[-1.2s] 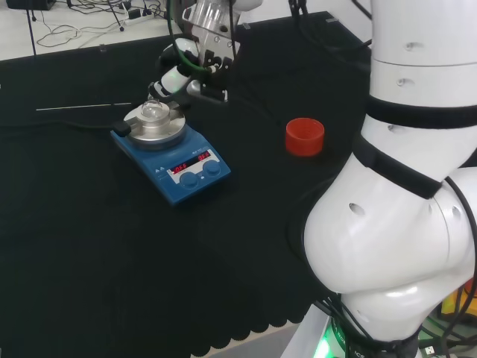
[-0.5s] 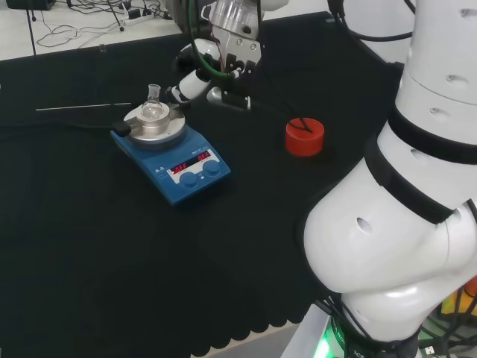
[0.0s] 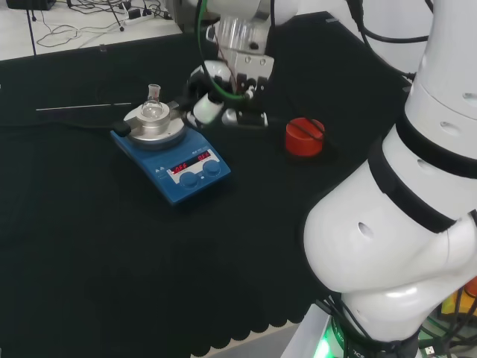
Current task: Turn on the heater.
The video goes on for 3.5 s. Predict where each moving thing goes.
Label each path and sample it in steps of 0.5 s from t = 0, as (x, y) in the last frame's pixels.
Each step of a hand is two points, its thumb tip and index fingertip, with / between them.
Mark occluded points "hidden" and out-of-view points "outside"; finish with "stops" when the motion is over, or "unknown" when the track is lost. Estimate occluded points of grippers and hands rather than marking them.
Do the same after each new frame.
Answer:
five-fingered robot hand: (189, 121)/(187, 99) (205, 145)/(195, 120) (208, 162)/(193, 142) (214, 183)/(196, 166) (209, 188)/(190, 172) (205, 189)/(185, 173) stops

